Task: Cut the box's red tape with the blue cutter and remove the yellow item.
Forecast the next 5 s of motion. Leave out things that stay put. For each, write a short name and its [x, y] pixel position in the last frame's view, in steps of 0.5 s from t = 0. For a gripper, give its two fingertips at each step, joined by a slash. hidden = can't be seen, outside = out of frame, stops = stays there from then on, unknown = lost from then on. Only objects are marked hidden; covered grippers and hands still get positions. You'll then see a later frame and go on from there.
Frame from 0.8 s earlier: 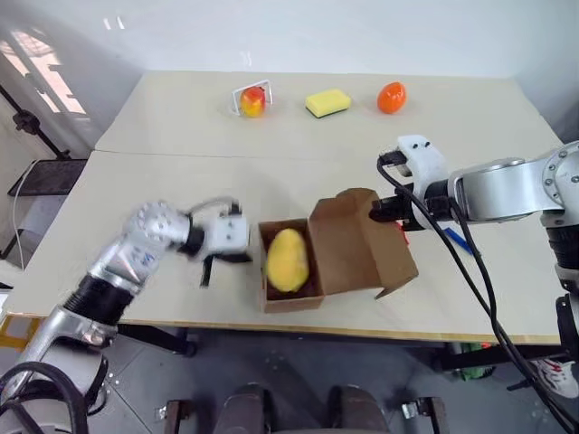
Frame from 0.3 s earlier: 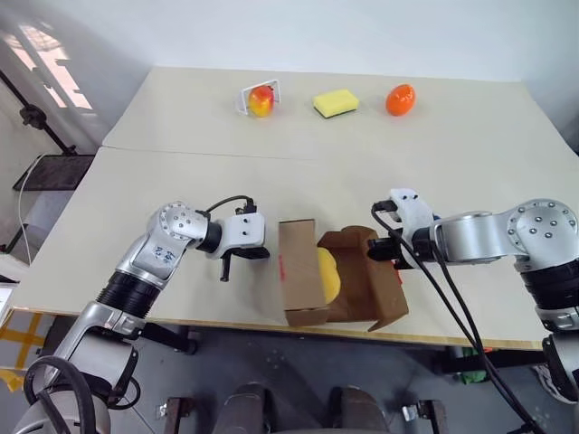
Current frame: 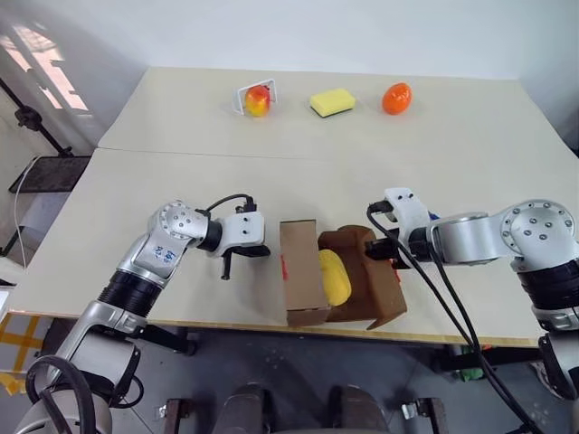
brown cardboard box: [338, 275] [355, 241] [362, 242] [364, 244] [358, 248] [347, 258] [346, 260] [354, 258] [362, 257] [366, 257] [353, 254]
yellow plush toy: [329, 278] [336, 250] [349, 258] [348, 262] [320, 264] [311, 269] [311, 270] [315, 270] [319, 270] [324, 269] [339, 242]
left gripper: [271, 252]/[270, 250] [283, 200]/[282, 196] [325, 201]/[324, 198] [323, 232]/[322, 228] [293, 261]/[293, 257] [287, 260]/[287, 257] [290, 262]/[290, 253] [300, 272]/[302, 249] [309, 282]/[313, 245] [319, 271]/[323, 251] [334, 235]/[334, 224]
right gripper: [365, 252]/[365, 244] [380, 206]/[381, 198] [382, 204]/[383, 197] [377, 202]/[378, 196] [386, 203]/[387, 196] [374, 227]/[372, 221] [371, 240]/[376, 230] [389, 247]/[403, 225] [408, 254]/[431, 220] [415, 262]/[441, 228] [417, 265]/[442, 230]

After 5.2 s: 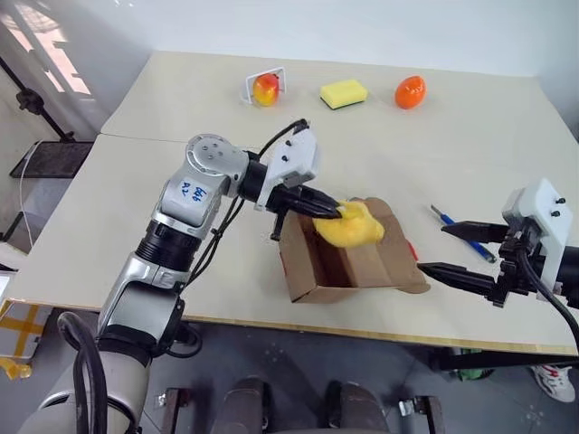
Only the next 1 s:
yellow plush toy: [348, 225] [269, 205] [205, 194]
left gripper: [342, 216]/[340, 205] [267, 199]/[261, 189] [206, 186]/[194, 173]
right gripper: [417, 265]/[441, 229] [450, 240]/[467, 200] [473, 217]/[484, 175]

